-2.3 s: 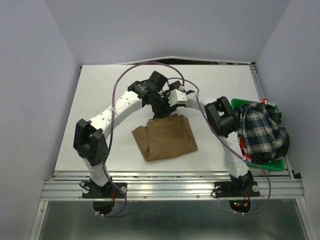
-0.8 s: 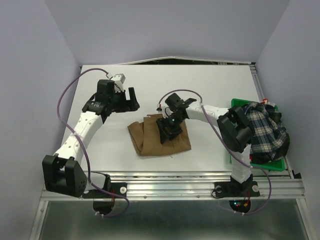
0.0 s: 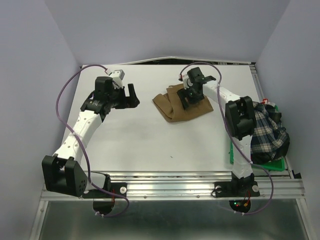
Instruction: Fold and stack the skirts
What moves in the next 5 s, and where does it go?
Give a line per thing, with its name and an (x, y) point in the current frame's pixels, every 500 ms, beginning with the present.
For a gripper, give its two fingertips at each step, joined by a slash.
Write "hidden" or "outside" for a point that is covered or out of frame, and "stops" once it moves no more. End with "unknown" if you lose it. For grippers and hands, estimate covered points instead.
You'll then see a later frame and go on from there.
brown folded skirt: (182, 104) (182, 106) (193, 94) (213, 88) (229, 84) (232, 83) stops
navy plaid skirt: (262, 132) (262, 132) (262, 132) (262, 132) (262, 132) (262, 132) (262, 132) (263, 125) (263, 115) (258, 99) (232, 78)
robot's left gripper: (124, 102)/(139, 102) (124, 100)/(139, 100) (124, 100)/(139, 100) (123, 100)/(138, 100) (123, 100)/(138, 100) (123, 99)/(138, 101) (122, 89)/(137, 96) (121, 102)/(135, 111) (121, 103)/(135, 113) (121, 102)/(136, 111) (118, 89)/(134, 97)
robot's right gripper: (184, 108)/(194, 103) (178, 110)/(189, 106) (191, 99)/(203, 96) (219, 92)/(232, 90) (230, 91)/(243, 90) (233, 79)/(247, 77) (250, 93)/(267, 88) (247, 126)/(262, 124) (264, 113)/(264, 113) (293, 49)/(293, 49) (249, 16)/(249, 16)

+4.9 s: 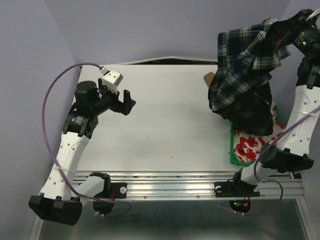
navy plaid skirt: (246, 77) (178, 83) (166, 121) (166, 121) (166, 121) (167, 121) (169, 119) (171, 116) (169, 110) (171, 106) (155, 92)
robot's left gripper: (120, 93)/(135, 101) (96, 79)/(114, 82) (112, 107)/(124, 112) (116, 120)/(126, 125) (114, 105)/(125, 108) (110, 103)/(121, 109) (112, 102)/(123, 108) (121, 111)/(128, 126) (134, 114)/(140, 129) (141, 115)/(143, 117) (118, 90)/(118, 90)
robot's right gripper: (266, 22)/(266, 22) (186, 35)/(186, 35) (190, 116)/(191, 116) (190, 106)/(199, 97) (173, 136)/(175, 119) (169, 132)/(169, 131) (164, 97)/(164, 97) (165, 79)/(165, 79) (165, 71)/(165, 71) (166, 66)/(166, 66) (183, 52)/(183, 52)

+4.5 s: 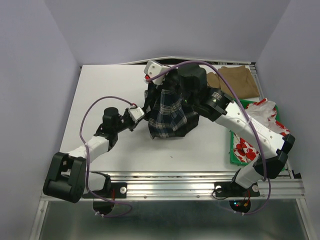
navy plaid skirt: (171, 106) (155, 92) (152, 91) (148, 112) (140, 120) (138, 119) (140, 119) (142, 122) (142, 123) (141, 122) (139, 120)
robot's left gripper: (141, 115)/(143, 117) (118, 90)/(118, 90) (91, 58)/(91, 58) (84, 84)/(84, 84) (95, 86)/(98, 87) (84, 75)/(101, 78) (108, 110)/(121, 117) (118, 99)/(129, 106) (106, 71)/(118, 77) (114, 85)/(124, 90) (121, 87)/(122, 88)
robot's right gripper: (166, 66)/(166, 66) (183, 52)/(183, 52) (185, 54)/(185, 54) (191, 74)/(191, 74) (173, 90)/(184, 82) (179, 87)/(191, 81) (182, 119)/(191, 115) (187, 126)/(188, 126) (181, 90)/(190, 89) (177, 98)/(186, 98) (175, 96)/(181, 97)

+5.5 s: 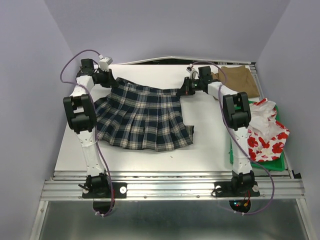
navy plaid skirt: (139, 116) (143, 64) (147, 96) (148, 124) (150, 130) (152, 129) (149, 128) (141, 126) (137, 126) (144, 133) (152, 137)
robot's left gripper: (118, 85)/(118, 85) (99, 52)/(99, 52) (98, 82)/(98, 82) (107, 94)/(107, 94) (94, 84)/(105, 83) (118, 105)/(120, 106) (125, 106)/(125, 106) (136, 79)/(143, 82) (125, 84)/(133, 89) (132, 111)/(137, 114) (144, 129)/(147, 133)
robot's right gripper: (177, 94)/(177, 94) (195, 39)/(195, 39) (203, 59)/(203, 59) (190, 78)/(190, 78) (184, 83)/(196, 81) (186, 94)/(188, 93) (188, 126)/(189, 126) (164, 117)/(166, 115) (163, 110)/(165, 108) (180, 129)/(182, 127) (178, 98)/(183, 91)

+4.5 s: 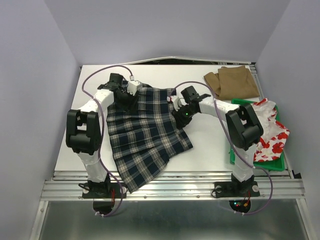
navy plaid skirt: (145, 134) (152, 137) (154, 138) (154, 138) (153, 130) (152, 117) (157, 122) (161, 129) (161, 129) (161, 128) (161, 120)
robot's left gripper: (130, 109)/(136, 113) (144, 129)/(147, 132) (135, 73)/(144, 83) (129, 89)/(138, 96) (133, 96)/(134, 97) (129, 80)/(129, 80) (132, 93)/(132, 93) (142, 129)/(148, 144) (149, 126)/(152, 135) (151, 151)/(152, 155) (143, 138)/(144, 140)
robot's right gripper: (179, 128)/(181, 126) (178, 104)/(183, 97) (178, 98)/(185, 90) (179, 100)/(181, 98) (179, 98)/(179, 98) (179, 86)/(179, 86) (187, 82)/(187, 82) (194, 128)/(198, 117) (189, 112)/(193, 105) (188, 124)/(191, 120) (192, 134)/(195, 131)

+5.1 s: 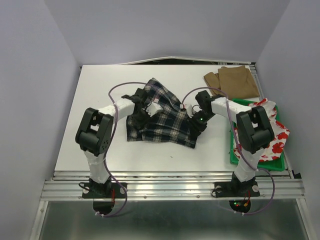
navy plaid skirt: (162, 118) (170, 105) (170, 105) (170, 105) (170, 105) (169, 105) (168, 105) (167, 106) stops
robot's left gripper: (140, 127)/(142, 129) (132, 87)/(140, 92) (141, 118)/(143, 117) (160, 124)/(160, 124) (163, 128)/(163, 128) (162, 127)/(162, 127) (160, 126)/(160, 126) (158, 126)/(158, 126) (130, 114)/(136, 111) (139, 104)/(144, 105) (161, 128)/(161, 128)
robot's right gripper: (191, 140)/(194, 137) (168, 132)/(171, 129) (169, 122)/(175, 118) (168, 125)/(175, 121) (168, 130)/(173, 126) (171, 129)/(171, 129) (166, 126)/(166, 126) (162, 132)/(162, 132) (155, 131)/(156, 130) (159, 104)/(168, 100) (171, 131)/(175, 130)

